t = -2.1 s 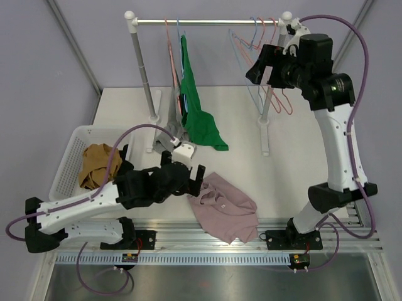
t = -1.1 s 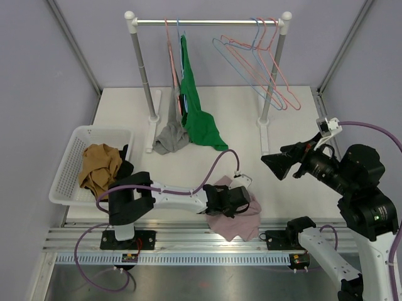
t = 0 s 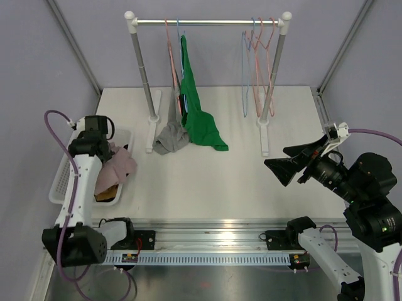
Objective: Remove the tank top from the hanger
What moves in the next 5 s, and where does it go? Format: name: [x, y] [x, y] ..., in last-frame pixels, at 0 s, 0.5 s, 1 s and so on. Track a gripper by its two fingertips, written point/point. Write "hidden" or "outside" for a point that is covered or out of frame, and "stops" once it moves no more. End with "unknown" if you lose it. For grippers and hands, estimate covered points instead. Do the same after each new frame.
pink tank top: [114, 168] [104, 171] [107, 168] [102, 169] stops
green tank top: [199, 113] [199, 113] [199, 113] [199, 113] [199, 113] [199, 112] [199, 109] [200, 107] [203, 98] [216, 121] [230, 153]
grey tank top: [172, 122] [172, 122] [172, 122] [172, 122] [172, 122] [172, 122] [174, 120] [176, 116] stops
blue wire hanger: [183, 68] [183, 68] [183, 68] [183, 68] [183, 68] [184, 67] [189, 65] [192, 63] [203, 55] [220, 85] [236, 125]
robot's left gripper: [100, 160]/[101, 159] [92, 173]/[93, 172] [83, 174]/[100, 162] [88, 147]/[112, 134] [119, 159]/[141, 155] [118, 156]/[141, 152] [119, 156]/[142, 152] [119, 156]/[142, 152] [120, 157]/[142, 153] [120, 156]/[143, 153] [134, 138]/[157, 139]
robot's right gripper: [266, 159]/[284, 148] [265, 162]/[282, 148] [260, 160]/[275, 148] [243, 115]/[260, 114] [198, 80]/[219, 78] [182, 69]/[198, 66] [188, 67]/[195, 65] [192, 65]/[192, 65] [203, 55]/[203, 55] [230, 72]/[230, 72] [256, 134]/[256, 134]

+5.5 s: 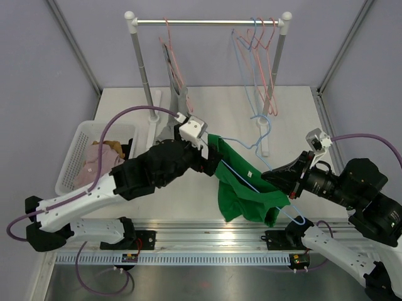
green tank top: [245, 188] [236, 186] [228, 186] [227, 195] [226, 203] stops
blue wire hanger: [254, 168] [250, 174] [246, 179] [251, 139] [255, 96] [244, 86] [244, 62] stops
robot's left gripper: [200, 141]/[222, 153] [208, 142]/[209, 142] [164, 139]/[165, 139] [207, 179]/[207, 179] [197, 177]/[212, 184] [154, 166]/[179, 173] [139, 172]/[163, 179] [141, 171]/[165, 179] [154, 172]/[178, 180] [207, 185]/[227, 198] [222, 205]/[235, 214]
robot's right gripper: [262, 173]/[262, 173] [262, 179]/[262, 179] [263, 190]/[263, 190] [252, 156]/[252, 156] [263, 111]/[263, 111] [245, 89]/[245, 89] [241, 61]/[241, 61] [245, 67]/[245, 67] [241, 71]/[264, 70] [271, 111]/[295, 108] [272, 156]/[291, 145]

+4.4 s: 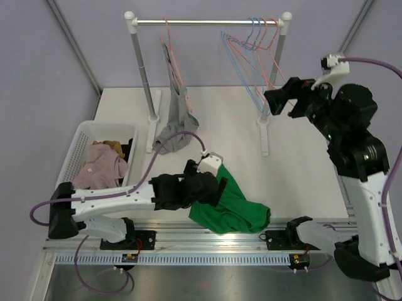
green tank top: [226, 203] [229, 203] [221, 201] [171, 159] [119, 138] [110, 147] [109, 150] [107, 150] stops
robot's left gripper: [197, 180]/[219, 192] [217, 202]/[235, 216] [218, 202]/[219, 203] [154, 153]/[155, 153] [104, 131]/[104, 130] [101, 146]/[102, 146] [99, 152]/[109, 146] [87, 146]/[109, 132] [106, 158]/[129, 149] [112, 154]/[135, 148] [117, 154]/[140, 149]
robot's right gripper: [267, 92]/[293, 90] [272, 152]/[291, 143] [276, 160]/[295, 148] [278, 160]/[298, 148] [278, 156]/[298, 144] [271, 155]/[290, 142] [258, 148]/[273, 137] [226, 101]/[240, 99] [183, 73]/[203, 70] [179, 78]/[185, 76] [181, 71]/[183, 71]

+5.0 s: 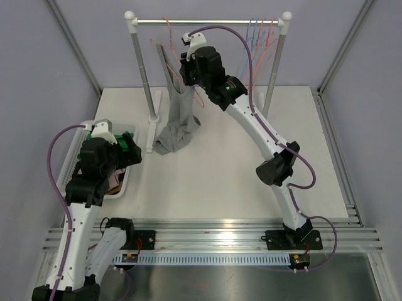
grey tank top: [177, 112] [178, 112] [179, 108] [184, 109] [195, 125] [216, 168] [223, 178] [214, 174] [222, 181] [227, 189] [223, 191]
pink wire hanger: [177, 63] [178, 63] [180, 52] [187, 57] [207, 91] [236, 147] [249, 163] [247, 173] [243, 160] [242, 124] [248, 86]
robot's left gripper: [117, 154]/[140, 149] [118, 154]/[141, 149] [118, 154]/[141, 149] [118, 154]/[141, 149] [133, 145]/[154, 144] [184, 139]/[200, 150] [211, 147]/[215, 149] [181, 134]/[182, 134] [189, 149]/[189, 149] [216, 194]/[216, 194] [216, 195]/[216, 196]
robot's right gripper: [181, 71]/[183, 71] [182, 70]/[182, 70] [184, 59]/[184, 59] [193, 66]/[194, 66] [219, 104]/[219, 104] [248, 159]/[249, 158] [259, 172]/[259, 172] [260, 181]/[260, 181] [262, 187]/[262, 187] [250, 148]/[250, 148] [258, 118]/[258, 118]

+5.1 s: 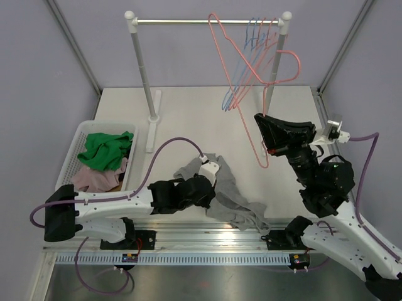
grey tank top: [222, 191] [222, 191] [222, 191] [222, 191] [222, 191] [222, 191] [222, 191] [222, 191] [222, 191] [217, 188] [204, 179]
pink wire hanger: [249, 82] [242, 103] [261, 102] [245, 76] [242, 67] [241, 65] [241, 64] [241, 65] [241, 65] [245, 66] [246, 65]
robot's left gripper: [213, 193]/[214, 194] [174, 175]/[198, 182] [152, 176]/[177, 183] [151, 176]/[175, 184] [149, 176]/[173, 184] [150, 176]/[174, 184] [150, 176]/[174, 184] [161, 174]/[185, 183] [207, 188]/[228, 201] [220, 204]/[234, 213] [203, 182]/[203, 183]
robot's right gripper: [259, 114]/[259, 114] [246, 114]/[246, 114] [261, 110]/[261, 110] [248, 83]/[249, 83] [243, 74]/[244, 74] [243, 71]/[243, 71] [239, 70]/[246, 72] [246, 67]/[267, 72] [277, 128]/[300, 126] [271, 152]/[291, 147] [274, 156]/[295, 150]

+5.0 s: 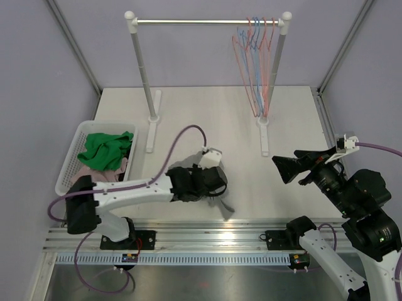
pink tank top: [101, 171] [101, 171] [101, 171] [101, 171] [101, 171] [100, 172] [87, 177] [92, 176] [97, 177] stops
green tank top: [106, 150] [106, 150] [106, 150] [104, 153] [104, 153] [103, 153] [96, 158] [100, 157] [102, 157] [102, 157] hidden
grey tank top: [204, 179] [151, 148] [109, 121] [107, 144] [111, 147] [113, 152] [104, 152] [110, 151] stops
white laundry basket: [97, 160] [97, 160] [97, 160] [97, 160] [97, 160] [96, 160] [87, 165] [92, 164] [95, 164] stops
robot's left gripper: [203, 182]/[203, 182] [138, 126]/[138, 126] [78, 91]/[79, 91] [66, 118]/[66, 117] [101, 131]/[101, 131] [118, 149]/[119, 149] [116, 150]/[116, 150] [123, 150]/[125, 150] [118, 144]/[128, 138] [98, 137]/[117, 123] [97, 155]/[122, 146]
robot's right gripper: [274, 156]/[295, 150] [275, 156]/[295, 150] [272, 155]/[292, 149] [266, 158]/[285, 151] [261, 162]/[278, 155] [258, 163]/[274, 156] [258, 163]/[274, 156] [257, 164]/[272, 156] [257, 163]/[273, 156] [259, 163]/[276, 156] [290, 156]/[316, 157]

